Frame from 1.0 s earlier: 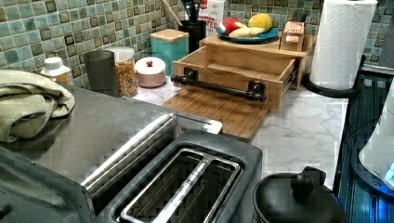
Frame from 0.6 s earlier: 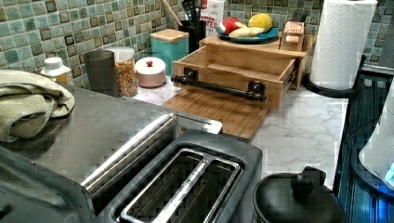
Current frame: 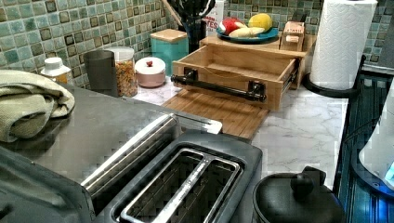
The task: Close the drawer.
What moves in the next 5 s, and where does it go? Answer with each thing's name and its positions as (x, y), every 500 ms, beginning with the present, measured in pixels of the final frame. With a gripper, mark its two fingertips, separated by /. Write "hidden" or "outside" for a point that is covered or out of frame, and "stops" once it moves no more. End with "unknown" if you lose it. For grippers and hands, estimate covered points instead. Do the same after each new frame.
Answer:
wooden drawer with black handle: (236, 75) (236, 75) (236, 75) (236, 75) (238, 73) (240, 71) (243, 69) (252, 60) (255, 58) stops
black robot gripper: (192, 38)/(195, 36) (186, 65)/(189, 63) (182, 86)/(185, 83) (196, 101)/(200, 99) (204, 98)/(207, 97) (211, 96)/(214, 95) (219, 94)/(222, 93) (234, 79)/(238, 78) (238, 76)/(241, 75) stops

